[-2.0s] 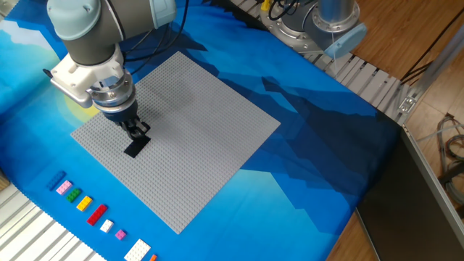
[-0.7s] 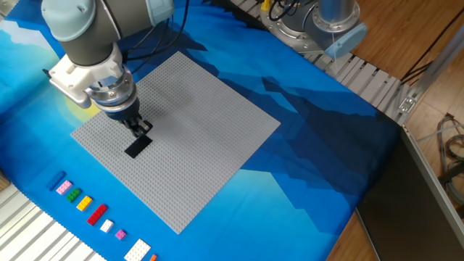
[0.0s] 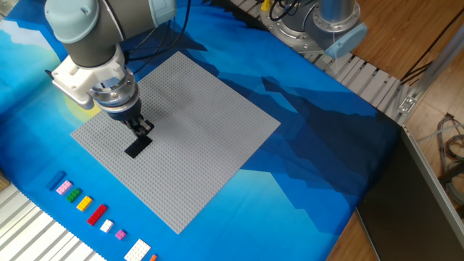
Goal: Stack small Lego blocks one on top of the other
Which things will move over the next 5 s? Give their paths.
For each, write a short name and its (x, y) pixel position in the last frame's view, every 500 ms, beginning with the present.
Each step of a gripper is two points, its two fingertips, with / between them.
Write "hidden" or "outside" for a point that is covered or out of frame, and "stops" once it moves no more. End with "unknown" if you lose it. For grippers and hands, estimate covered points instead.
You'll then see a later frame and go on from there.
gripper: (139, 133)/(139, 133) (140, 134)/(140, 133) (142, 133)/(142, 133) (141, 132)/(141, 132) (137, 134)/(136, 133) (130, 138)/(130, 137) (128, 142)/(127, 142) (127, 145)/(127, 145) (127, 145)/(127, 145) (128, 143)/(127, 143) (135, 144)/(132, 142)

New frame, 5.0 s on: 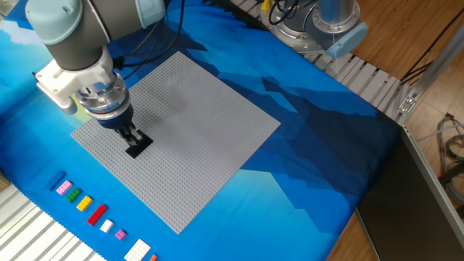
gripper: (135, 144)/(132, 142) (134, 140)/(132, 138) (132, 141)/(130, 139) (131, 143)/(129, 141) (131, 149)/(129, 147) (129, 154)/(127, 152) (130, 150)/(128, 148) (132, 145)/(131, 144) (132, 147)/(132, 147) stops

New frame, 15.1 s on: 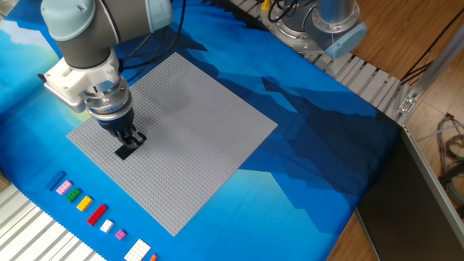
gripper: (131, 148)/(131, 148) (131, 152)/(131, 151) (132, 148)/(132, 148) (131, 142)/(131, 142) (128, 144)/(127, 144) (124, 152)/(124, 152) (124, 146)/(123, 145) (126, 137)/(126, 137) (132, 140)/(132, 140) (132, 146)/(131, 146) (131, 142)/(131, 142)

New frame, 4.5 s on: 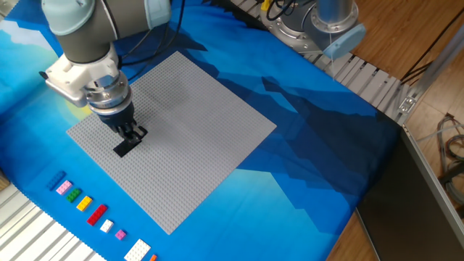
gripper: (132, 146)/(131, 146) (131, 143)/(131, 143) (128, 133)/(128, 133) (113, 131)/(112, 131) (92, 145)/(92, 144) (96, 152)/(95, 152) (111, 158)/(108, 155) (108, 161)/(107, 161) (103, 161)/(103, 161) (100, 160)/(100, 160) (94, 160)/(94, 160)

